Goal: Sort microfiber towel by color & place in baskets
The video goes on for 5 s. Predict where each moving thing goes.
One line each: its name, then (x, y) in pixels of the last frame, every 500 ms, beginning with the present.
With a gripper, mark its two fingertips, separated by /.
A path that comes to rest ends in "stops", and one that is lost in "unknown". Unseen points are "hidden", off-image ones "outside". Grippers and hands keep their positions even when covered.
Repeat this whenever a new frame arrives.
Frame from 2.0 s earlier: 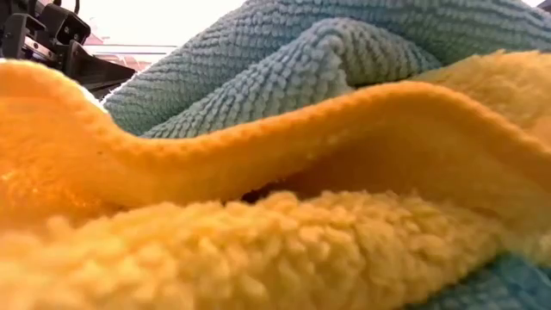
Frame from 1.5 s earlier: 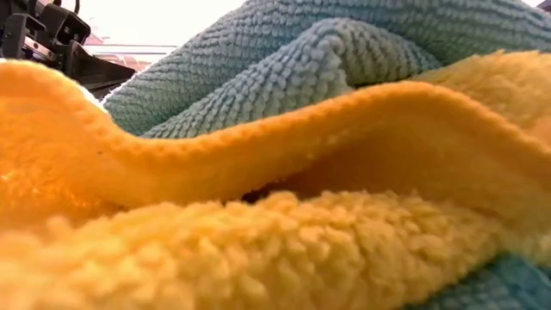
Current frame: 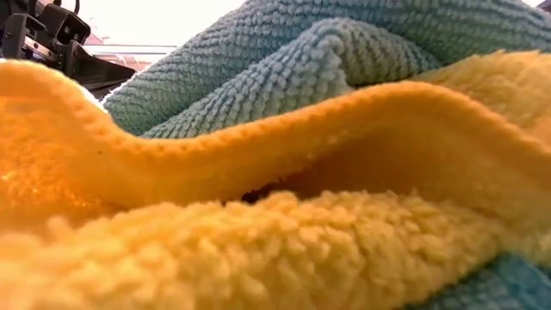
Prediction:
robot's left gripper: (137, 76)/(137, 76) (137, 76)/(137, 76) (137, 76)/(137, 76) (137, 76)/(137, 76) (137, 76)/(137, 76) (137, 76)/(137, 76) (137, 76)/(137, 76) (137, 76)/(137, 76) (137, 76)/(137, 76) (137, 76)/(137, 76) (138, 38)/(138, 38)
robot's right gripper: (469, 99)/(469, 99) (469, 99)/(469, 99) (469, 99)/(469, 99) (468, 97)/(468, 97) (434, 26)/(434, 26) (452, 61)/(452, 61) (530, 100)/(521, 103) outside/(527, 151) outside/(524, 159) (544, 160)/(529, 159) (521, 105)/(520, 105)

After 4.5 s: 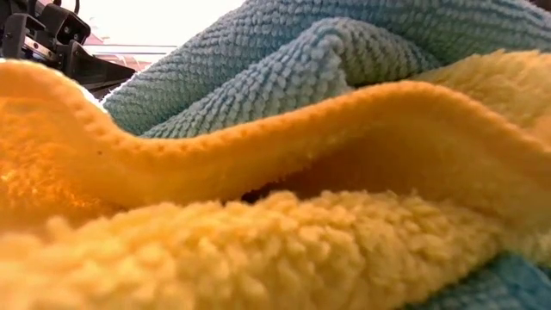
teal microfiber towel: hidden hidden hidden hidden hidden (234, 7) hidden (181, 31) (123, 61) (91, 82) hidden
robot's left gripper: (137, 76)/(137, 76) (138, 38)/(138, 38) (146, 1)/(146, 1) outside outside (266, 22)/outside (265, 18)/(266, 14) (216, 13)/(216, 13) (123, 55)/(123, 55) (80, 109)/(78, 106) (90, 110)/(86, 101)
robot's right gripper: (544, 160)/(529, 159) (521, 105)/(520, 105) (441, 25)/(441, 25) (354, 3)/(354, 3) (280, 14)/(280, 14) outside outside (316, 6)/(319, 14) (337, 33)/(341, 41) stops

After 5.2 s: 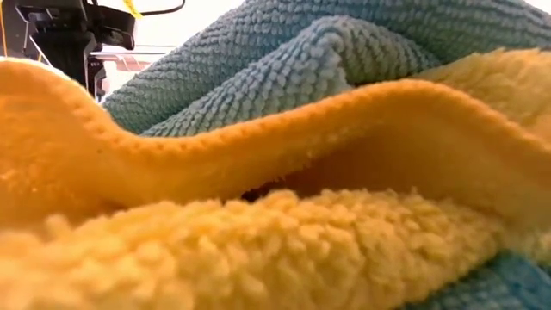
robot's left gripper: (92, 111)/(85, 101) (81, 116)/(69, 109) (46, 155)/(30, 155) (31, 182)/(12, 184) (24, 186)/(5, 189) (59, 129)/(47, 126) (104, 49)/(97, 36) (119, 11)/outside (141, 15)/(137, 2) (160, 26)/(162, 15) (155, 33)/(156, 23)
robot's right gripper: (334, 36)/(338, 44) (334, 36)/(338, 44) (334, 36)/(338, 44) (333, 36)/(338, 43) (333, 36)/(338, 43) (333, 36)/(338, 44) (374, 60)/(383, 66) (446, 115)/(456, 120) (369, 99)/(371, 107) (326, 114)/(325, 118) (319, 138)/(321, 145)

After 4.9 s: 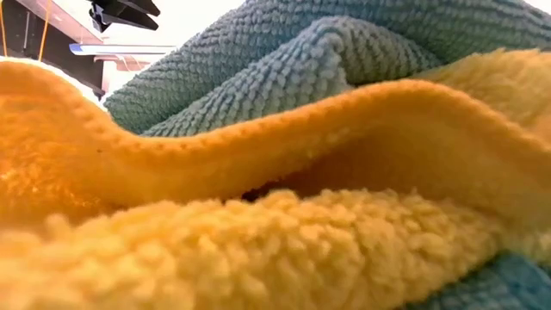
robot's left gripper: (159, 29)/(160, 18) (134, 33)/(131, 22) (113, 6)/outside (115, 6)/outside (119, 10)/outside (121, 13)/(119, 3) (121, 14)/(119, 3) (121, 14)/(119, 3) (133, 14)/(131, 6) outside outside
robot's right gripper: (320, 137)/(320, 142) (313, 168)/(322, 171) (312, 86)/(312, 86) outside outside (211, 24)/(211, 24) (210, 16)/(210, 16) (203, 73)/(203, 73) (234, 40)/(234, 40) (307, 6)/(307, 6) outside

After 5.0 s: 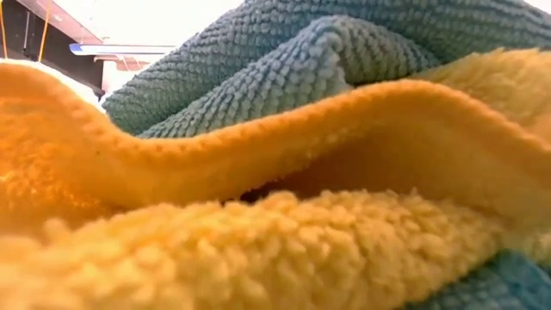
robot's left gripper: outside (258, 3)/outside (276, 33)/(286, 11) (278, 39)/(284, 18) (280, 16)/outside (276, 49)/(278, 38) (237, 40)/(237, 40) (197, 73)/(197, 73) (171, 127)/(171, 127) (171, 126)/(172, 126) (147, 122)/(151, 123)
robot's right gripper: outside outside (284, 8)/(284, 8) outside outside outside (288, 21)/(294, 35) (297, 38)/(304, 52) (302, 50)/(311, 63) stops

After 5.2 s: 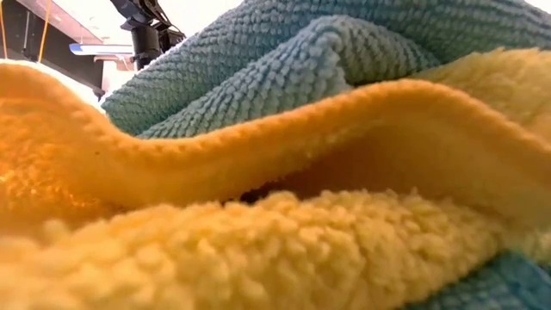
robot's left gripper: (152, 124)/(161, 122) (152, 151)/(162, 151) (153, 160)/(163, 161) (145, 180)/(156, 181) (148, 180)/(160, 181) (160, 166)/(175, 166) (162, 164)/(178, 163) (164, 129)/(180, 127) (153, 165)/(169, 166) (148, 179)/(165, 182) (155, 147)/(172, 147)

